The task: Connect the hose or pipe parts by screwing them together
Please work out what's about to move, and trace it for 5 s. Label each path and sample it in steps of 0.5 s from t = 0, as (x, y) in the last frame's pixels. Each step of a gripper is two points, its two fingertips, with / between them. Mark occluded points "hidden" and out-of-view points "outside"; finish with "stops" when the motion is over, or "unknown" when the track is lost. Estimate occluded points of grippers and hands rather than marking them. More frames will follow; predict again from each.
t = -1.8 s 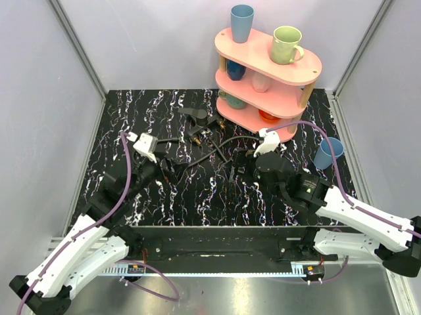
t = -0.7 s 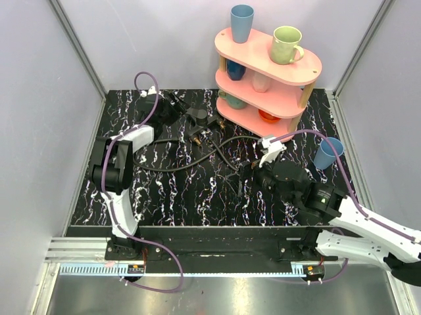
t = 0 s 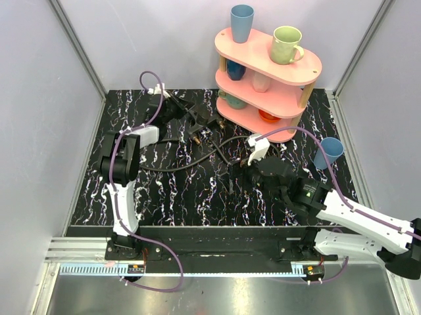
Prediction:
dark faucet valve with brass fittings: (202, 123) (190, 133) (161, 142) (135, 155) (125, 170) (125, 168) (124, 170) (123, 175) (124, 172) (124, 172) (128, 171)
dark flexible hose: (210, 156) (210, 156) (210, 156) (210, 156) (210, 158) (210, 161) (216, 164) (222, 168) (223, 168) stops
left gripper: (191, 105)/(191, 111) (180, 117)/(178, 123) (152, 127)/(150, 132) (125, 140)/(123, 146) (117, 155)/(115, 162) (117, 153)/(115, 160) (117, 154)/(115, 161) (116, 157)/(114, 164) (115, 155)/(114, 162) stops
right gripper: (228, 167)/(231, 192) (222, 175)/(235, 194) (204, 156)/(212, 177) (185, 139)/(189, 160) (170, 152)/(177, 171) (178, 167)/(187, 185) (178, 160)/(186, 179) (174, 146)/(179, 166) (157, 162)/(162, 179) (151, 166)/(158, 184) (153, 170)/(159, 185)

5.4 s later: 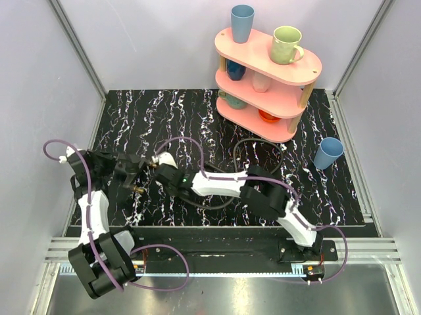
dark faucet valve with brass fittings: (132, 169) (150, 169) (157, 169) (160, 169) stops
dark flexible hose: (228, 173) (235, 176) (238, 177) (239, 177) (239, 178) (241, 178) stops
left gripper: (122, 156)/(120, 162) (135, 157)/(134, 165) (140, 152)/(137, 164) (145, 147)/(139, 161) (150, 142)/(141, 156) (165, 143)/(157, 156) (188, 146)/(180, 157) (199, 152)/(194, 157) (201, 155)/(198, 157) stops
right gripper: (155, 173)/(162, 185) (189, 178)/(193, 188) (190, 169)/(195, 182) (190, 164)/(196, 178) (188, 161)/(197, 175) (192, 161)/(201, 173) (200, 159)/(206, 168) (202, 162)/(207, 169) (202, 162)/(208, 169) (206, 163)/(211, 170) (208, 165)/(213, 171)

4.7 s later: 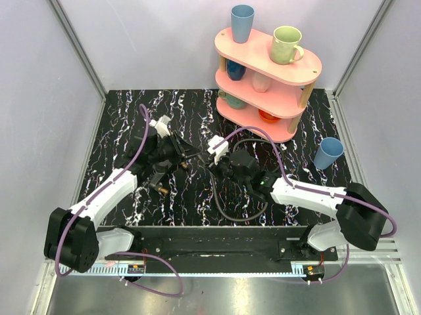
left gripper: (201, 152)/(198, 156) (201, 153)/(198, 156) (201, 151)/(198, 155) (201, 150)/(198, 154) (201, 150)/(198, 154) (202, 147)/(190, 157) (204, 153)/(193, 163) (203, 159)/(200, 163) stops
right gripper: (207, 163)/(212, 171) (208, 165)/(213, 172) (204, 160)/(206, 169) (202, 157)/(203, 166) (199, 157)/(201, 165) (201, 162)/(203, 169) (201, 164)/(203, 171) (201, 164)/(203, 171) (205, 169)/(207, 176) (208, 170)/(211, 176) (209, 171)/(211, 178)

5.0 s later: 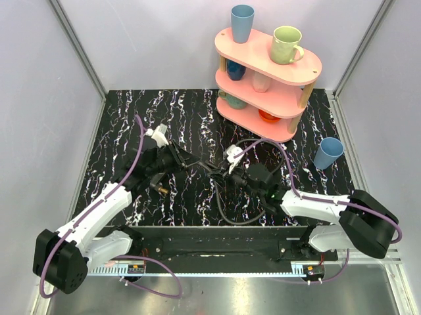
dark faucet valve with brass fittings: (161, 169) (161, 169) (161, 169) (161, 169) (161, 169) (161, 169) (161, 169) (161, 169) (161, 169) (164, 167) (176, 167)
left gripper: (201, 159)/(198, 163) (200, 158)/(198, 162) (199, 157)/(197, 161) (199, 157)/(196, 161) (187, 159)/(184, 166) (154, 164)/(150, 178) (157, 181)/(151, 193) (159, 182)/(153, 194) (161, 181)/(156, 192) (163, 182)/(159, 190) (175, 184)/(171, 191)
right gripper: (209, 171)/(211, 178) (205, 163)/(207, 171) (202, 160)/(204, 167) (201, 160)/(203, 167) (201, 161)/(203, 169) (203, 165)/(205, 172) (206, 168)/(208, 174) (206, 168)/(208, 175) (205, 168)/(207, 175) (205, 169)/(207, 175) (202, 173)/(205, 181)

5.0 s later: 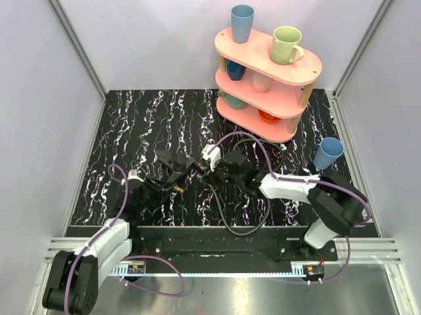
right gripper: (202, 174)/(205, 181) (196, 184)/(200, 191) (193, 189)/(197, 196) (193, 189)/(197, 196) (192, 190)/(196, 197) (192, 190)/(196, 197) (192, 190)/(197, 197) (190, 188)/(195, 197) (185, 186)/(192, 194) (189, 186)/(194, 195) (193, 184)/(201, 197)

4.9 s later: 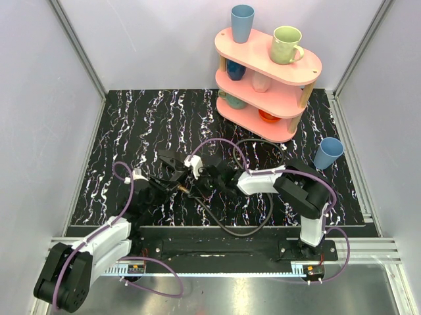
right gripper: (193, 184)/(201, 197) (191, 182)/(201, 196) (190, 181)/(201, 195) (190, 180)/(201, 195) (190, 180)/(201, 195) (190, 181)/(200, 195) (188, 182)/(199, 196) (185, 185)/(195, 197) (185, 187)/(194, 197) stops

